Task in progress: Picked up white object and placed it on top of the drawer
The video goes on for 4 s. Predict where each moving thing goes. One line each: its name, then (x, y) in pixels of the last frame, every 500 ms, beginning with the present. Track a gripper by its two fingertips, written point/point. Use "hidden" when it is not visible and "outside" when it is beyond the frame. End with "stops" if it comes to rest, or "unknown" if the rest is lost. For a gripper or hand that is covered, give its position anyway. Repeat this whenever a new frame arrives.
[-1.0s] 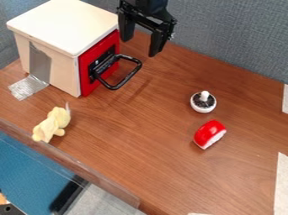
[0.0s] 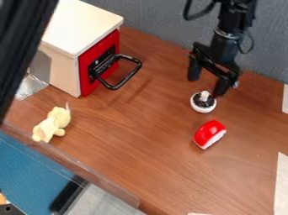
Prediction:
white toy mushroom: (203, 102) (203, 102) (205, 102) (189, 80) (148, 14) (97, 5) (76, 14) (73, 23) (74, 25)
black robot gripper: (193, 79)/(217, 95) (195, 95)/(213, 107) (201, 101)/(209, 105) (185, 78)/(194, 82) (142, 13)/(152, 15) (92, 5)/(102, 7) (69, 10)/(81, 12) (61, 11)/(79, 14) (54, 9)/(84, 16)

